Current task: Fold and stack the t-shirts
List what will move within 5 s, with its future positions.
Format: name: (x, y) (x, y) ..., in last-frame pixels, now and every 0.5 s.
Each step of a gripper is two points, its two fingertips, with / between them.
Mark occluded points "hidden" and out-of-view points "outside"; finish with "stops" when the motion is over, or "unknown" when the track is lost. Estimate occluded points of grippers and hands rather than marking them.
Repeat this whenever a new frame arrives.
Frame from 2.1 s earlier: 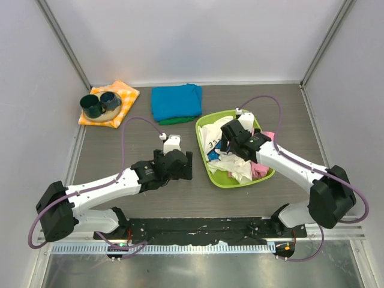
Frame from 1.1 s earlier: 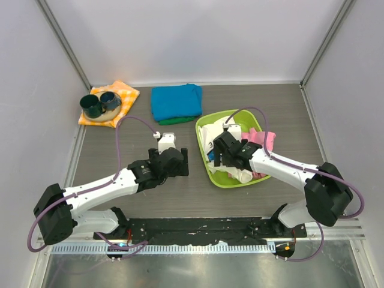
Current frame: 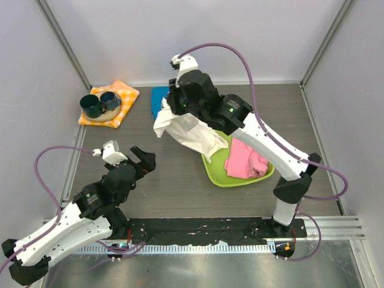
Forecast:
white t-shirt with blue flower print: (189, 129) (157, 132) (150, 166) (155, 169) stops
lime green plastic bin: (235, 148) (235, 148) (235, 148) (235, 148) (235, 148) (235, 145) (240, 129) (255, 112) (270, 97) (282, 96) (291, 98)
pink t-shirt: (250, 154) (250, 154) (250, 154) (250, 154) (250, 154) (252, 151) (257, 136) (270, 120) (285, 106) (296, 102) (302, 104)
robot's left gripper: (136, 163)/(154, 153) (129, 166)/(147, 155) (129, 167)/(147, 156) (133, 168)/(151, 158) (136, 167)/(155, 157) (136, 167)/(155, 158) (136, 167)/(155, 158) (135, 167)/(154, 158) (133, 168)/(152, 159) (131, 168)/(151, 159) (135, 162)/(157, 155)
robot's right gripper: (168, 101)/(171, 100) (142, 107)/(145, 105) (158, 138)/(178, 127) (192, 155)/(214, 147) (211, 194)/(232, 189) (204, 191)/(226, 190) (218, 168)/(239, 173) (231, 147)/(249, 155) (245, 129)/(260, 139) (257, 122)/(272, 131) (243, 122)/(261, 128)

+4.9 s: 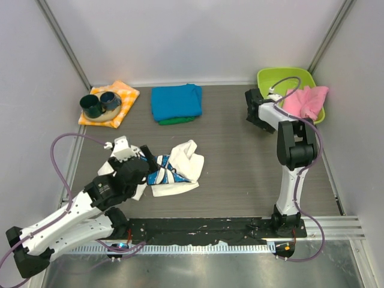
white t-shirt with blue flower print: (155, 169) (155, 169) (155, 169) (155, 169) (155, 169) (155, 169) (163, 162) (181, 145) (211, 152) (215, 167) (215, 169)
robot's left gripper: (133, 163)/(154, 156) (132, 174)/(154, 166) (124, 183)/(144, 172) (113, 183)/(131, 168) (109, 182)/(125, 166) (107, 182)/(124, 165) (112, 180)/(129, 164) (122, 176)/(140, 163) (125, 175)/(143, 163) (128, 173)/(146, 162) (130, 172)/(149, 161)
robot's right gripper: (256, 122)/(272, 131) (199, 155)/(217, 150) (177, 209)/(190, 197) (156, 205)/(167, 191) (151, 199)/(162, 186) (154, 190)/(158, 186) (170, 182)/(170, 182) (195, 90)/(196, 90) (212, 143)/(212, 143) (202, 184)/(202, 183) (205, 200)/(219, 187)

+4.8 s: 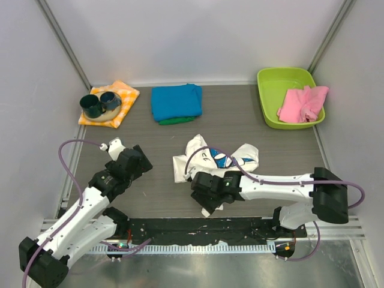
white t-shirt with blue flower print: (215, 169) (215, 169) (215, 169) (215, 168) (216, 166) (201, 153) (203, 161) stops
robot's left gripper: (129, 172)/(147, 161) (140, 172)/(158, 163) (171, 178)/(188, 175) (179, 174)/(184, 173) (175, 165)/(176, 165) (146, 135)/(148, 134) (128, 162)/(149, 152) (151, 177)/(166, 171) (159, 181)/(172, 176) (163, 177)/(166, 176) (157, 162)/(158, 161)
robot's right gripper: (207, 207)/(217, 195) (213, 185)/(230, 175) (223, 175)/(240, 170) (221, 172)/(237, 169) (234, 163)/(234, 163) (242, 116)/(242, 116) (233, 132)/(253, 132) (226, 160)/(245, 158) (227, 165)/(245, 163) (228, 166)/(245, 164) (231, 172)/(248, 171)

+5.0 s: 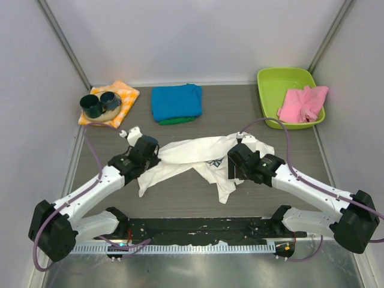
white t-shirt with blue flower print: (205, 160) (205, 159) (205, 158) (205, 158) (202, 155) (195, 149) (203, 183) (204, 192) (201, 182) (195, 161) (192, 149)
robot's left gripper: (155, 158)/(155, 158) (145, 155)/(145, 154) (142, 154)/(143, 154) (142, 154)/(142, 154) (140, 140)/(141, 139) (105, 109)/(105, 109) (29, 148)/(29, 148) (128, 111)/(128, 111) (138, 135)/(139, 135) (127, 124)/(127, 124) (125, 101)/(127, 99)
robot's right gripper: (231, 173)/(248, 172) (236, 182)/(248, 183) (235, 180)/(246, 182) (239, 180)/(239, 180) (235, 145)/(235, 145) (273, 98)/(273, 98) outside (265, 76)/(265, 76) (244, 102)/(244, 102) (240, 86)/(240, 86) (235, 76)/(237, 76)

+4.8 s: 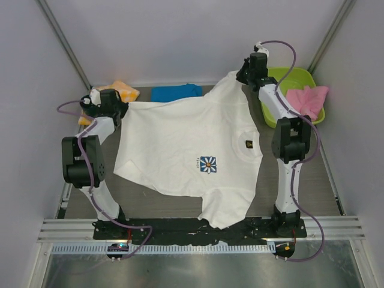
robot's left gripper: (125, 106)/(126, 105) (119, 108)/(127, 91) (123, 131)/(135, 115) (118, 175)/(134, 161) (125, 163)/(135, 155) (125, 161)/(131, 156) (128, 160)/(128, 160) (121, 157)/(122, 157) (117, 164)/(118, 163) stops
robot's right gripper: (238, 75)/(238, 75) (228, 77)/(244, 82) (214, 108)/(234, 109) (222, 157)/(241, 158) (222, 160)/(240, 161) (221, 161)/(239, 161) (221, 163)/(239, 164) (220, 175)/(237, 175) (225, 193)/(242, 194) (221, 190)/(239, 193) (217, 164)/(235, 168)

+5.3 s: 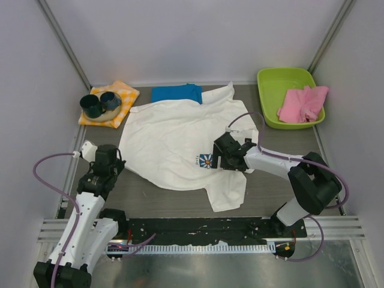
white t-shirt with blue flower print: (193, 148) (193, 148) (193, 148) (193, 148) (193, 148) (193, 147) (191, 144) (191, 138) (191, 135) stops
robot's left gripper: (118, 162)/(118, 161) (118, 161)/(119, 161) (121, 161)/(121, 161) (120, 161)/(120, 160) (117, 162)/(117, 162) (113, 169)/(113, 169) (109, 167)/(110, 166) (116, 158)/(116, 158) (118, 149)/(118, 148) (116, 146)/(116, 146) (112, 154)/(122, 137)
robot's right gripper: (216, 166)/(235, 167) (235, 178)/(256, 181) (242, 192)/(253, 195) (241, 193)/(248, 196) (244, 194)/(244, 194) (251, 184)/(251, 184) (248, 166)/(249, 166) (240, 148)/(240, 148) (237, 129)/(237, 129) (225, 124)/(225, 124) (211, 113)/(228, 119)

